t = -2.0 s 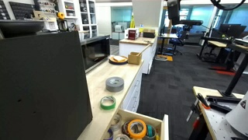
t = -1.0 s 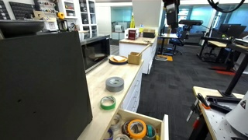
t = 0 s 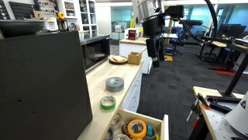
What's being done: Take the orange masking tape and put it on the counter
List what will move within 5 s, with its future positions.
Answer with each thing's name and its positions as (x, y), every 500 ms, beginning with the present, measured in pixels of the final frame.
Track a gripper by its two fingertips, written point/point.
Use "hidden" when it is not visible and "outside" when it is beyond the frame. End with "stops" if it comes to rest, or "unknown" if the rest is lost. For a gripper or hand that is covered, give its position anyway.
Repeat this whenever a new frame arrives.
gripper: (161, 61)/(156, 66) (160, 62)/(155, 68) (148, 79)/(142, 87) (147, 88)/(141, 97) (146, 96)/(144, 107) (146, 100)/(147, 111) (144, 103)/(146, 115) (141, 114)/(145, 129) (139, 122)/(145, 137) (141, 125)/outside (140, 126)/outside

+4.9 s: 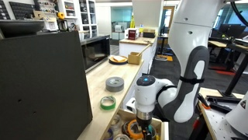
orange masking tape roll: (137, 129) (137, 129) (136, 128) (135, 126) (133, 124) (130, 116) (125, 105) (120, 95) (116, 88) (114, 89) (112, 91)
gripper: (140, 126)/outside (140, 127)/(144, 138) (139, 132)/(141, 137) (139, 134)/(140, 137) (135, 130)/(136, 133) (131, 123)/(132, 126) (125, 113)/(126, 116) (120, 100)/(120, 102) (116, 94)/(116, 96) (114, 95)/(114, 97) (111, 97)/(111, 99)

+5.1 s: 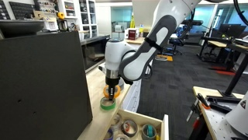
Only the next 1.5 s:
gripper: (111, 97)/(111, 99) (104, 93)/(104, 101) (98, 89)/(98, 101) (106, 90)/(104, 103)

